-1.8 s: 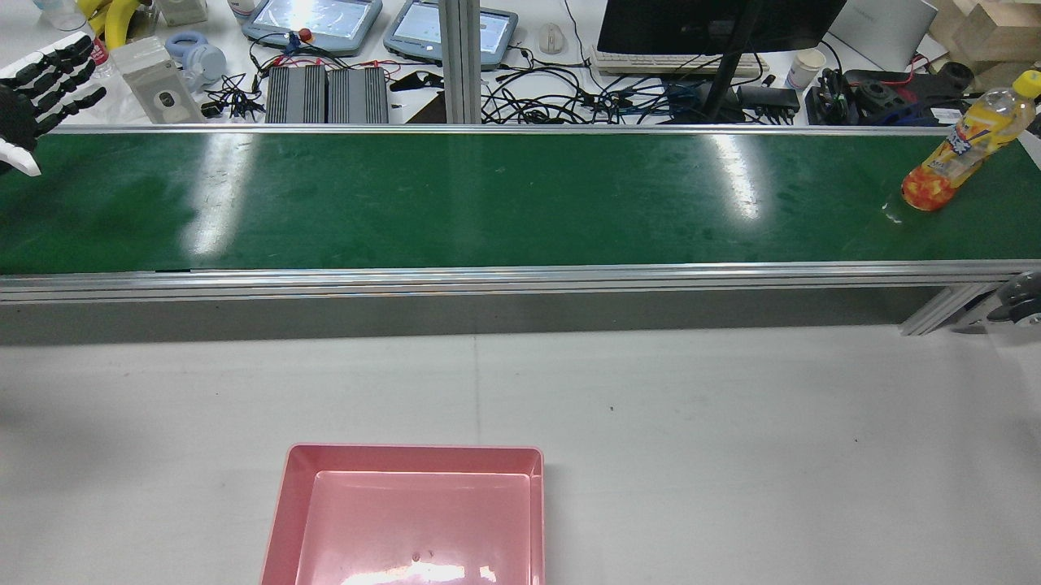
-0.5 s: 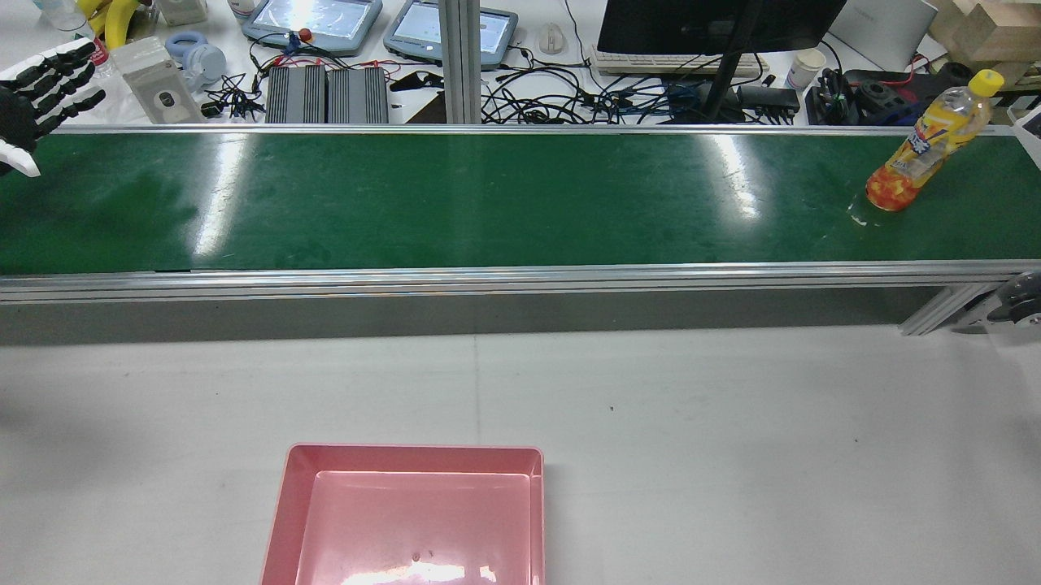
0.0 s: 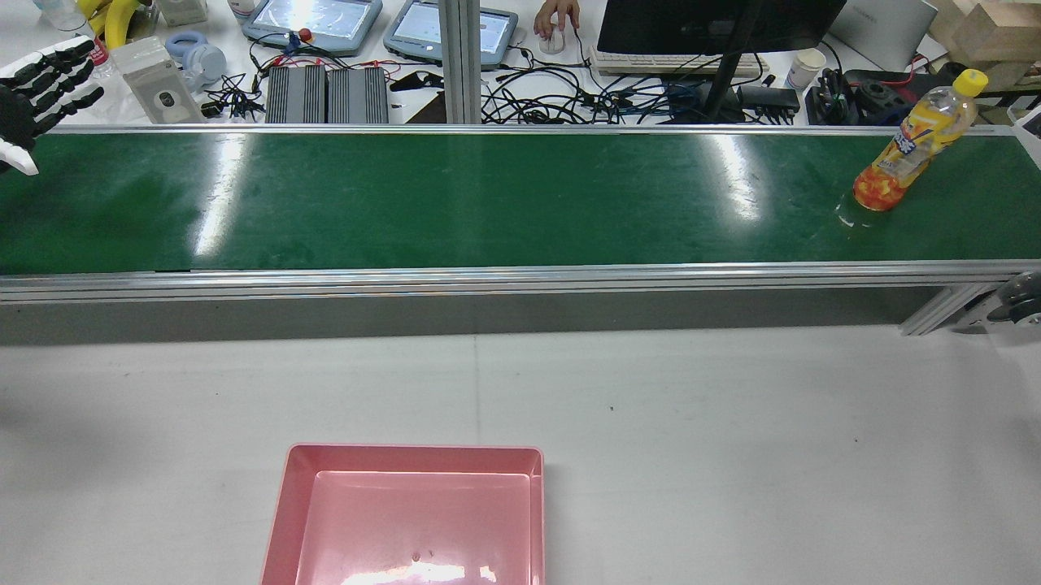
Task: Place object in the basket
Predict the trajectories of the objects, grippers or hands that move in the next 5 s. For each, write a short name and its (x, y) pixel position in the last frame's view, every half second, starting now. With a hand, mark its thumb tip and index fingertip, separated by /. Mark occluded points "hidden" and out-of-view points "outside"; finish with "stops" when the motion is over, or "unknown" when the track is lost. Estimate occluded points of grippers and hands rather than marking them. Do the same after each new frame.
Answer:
orange drink bottle with yellow cap: (916, 143) (902, 143) (887, 143) (871, 143) (854, 143) (837, 143) (822, 143) (806, 143) (789, 141) (774, 141) (759, 141)

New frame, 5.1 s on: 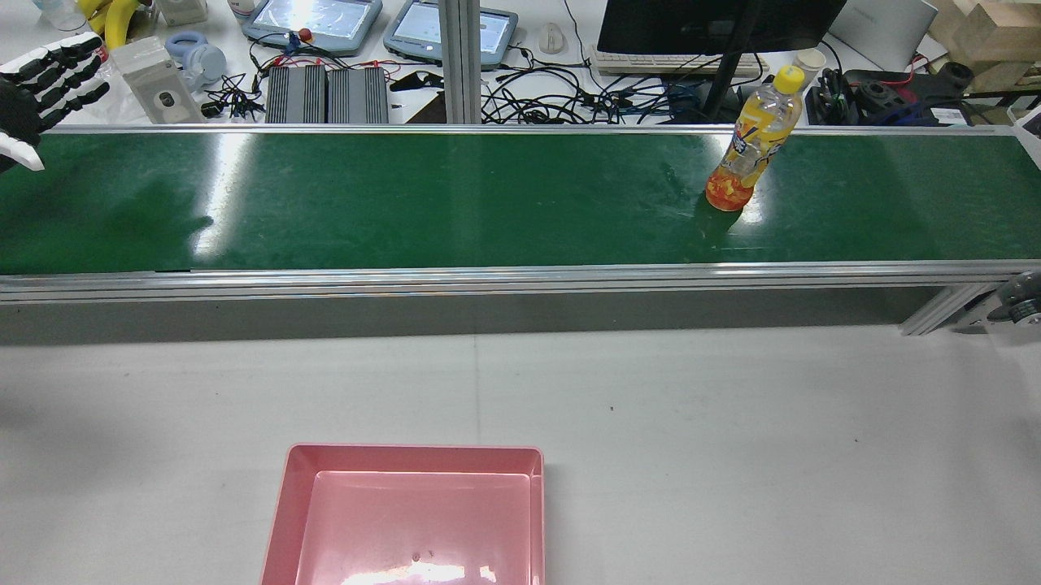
orange drink bottle with yellow cap: (755, 141) (737, 141) (719, 141) (703, 141) (685, 141) (669, 141) (652, 141) (635, 140) (617, 140) (600, 140) (582, 140)

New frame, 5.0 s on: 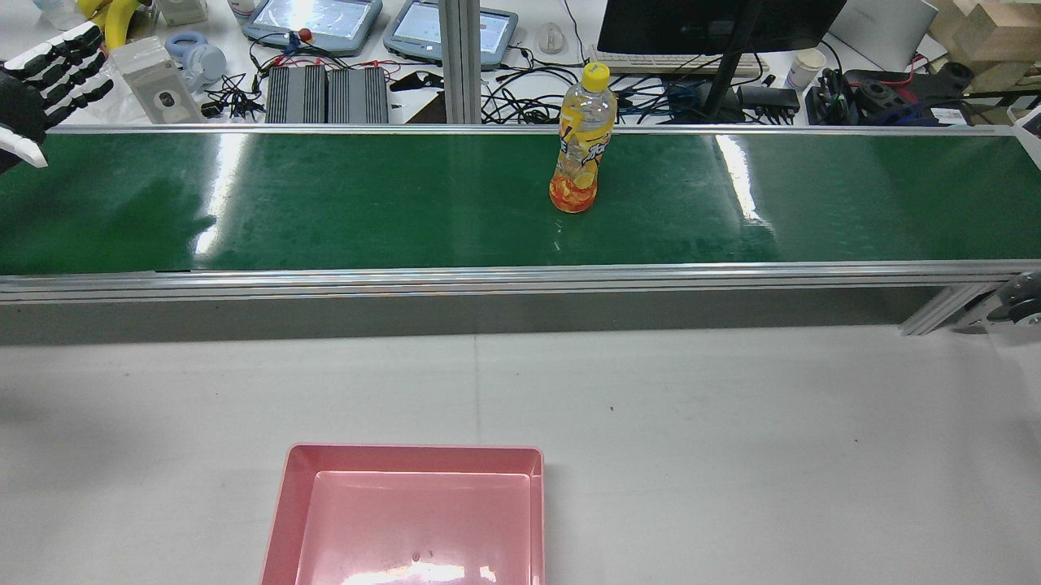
orange drink bottle with yellow cap: (582, 140) (564, 140) (547, 140) (530, 140) (510, 140) (493, 140) (475, 140) (456, 139) (439, 138) (421, 138) (403, 138)
black and white robot hand (left): (44, 164)/(112, 84) (47, 164)/(115, 86) (45, 164)/(115, 86) (49, 171)/(120, 93) (69, 183)/(133, 107) (68, 182)/(133, 107) (67, 182)/(136, 107) (68, 178)/(138, 102) (88, 180)/(157, 101) (112, 180)/(176, 106) (162, 168)/(218, 100)

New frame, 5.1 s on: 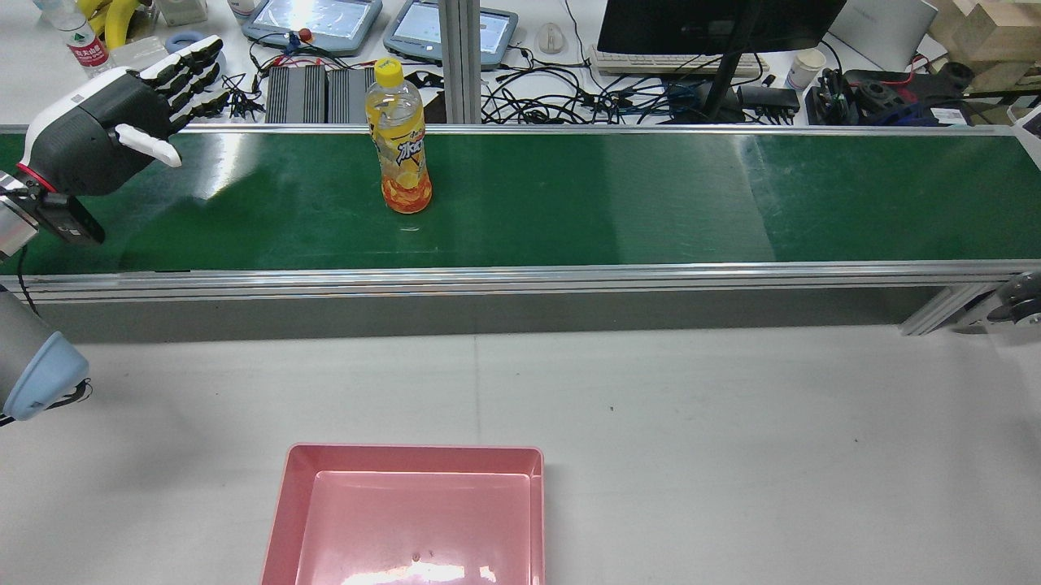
orange drink bottle with yellow cap: (398, 138) (380, 138) (361, 138) (343, 138) (324, 138) (316, 139) (321, 141) (327, 143) (343, 200) (382, 301) (419, 383)
black and white robot hand (left): (177, 164)/(231, 98) (212, 164)/(256, 97) (247, 164)/(281, 96) (276, 184)/(312, 111) (298, 174)/(332, 99) (315, 162)/(340, 113) (323, 156)/(335, 153) (325, 156)/(340, 166) (333, 221)/(353, 228) (369, 335)/(389, 332) (403, 431)/(427, 423)

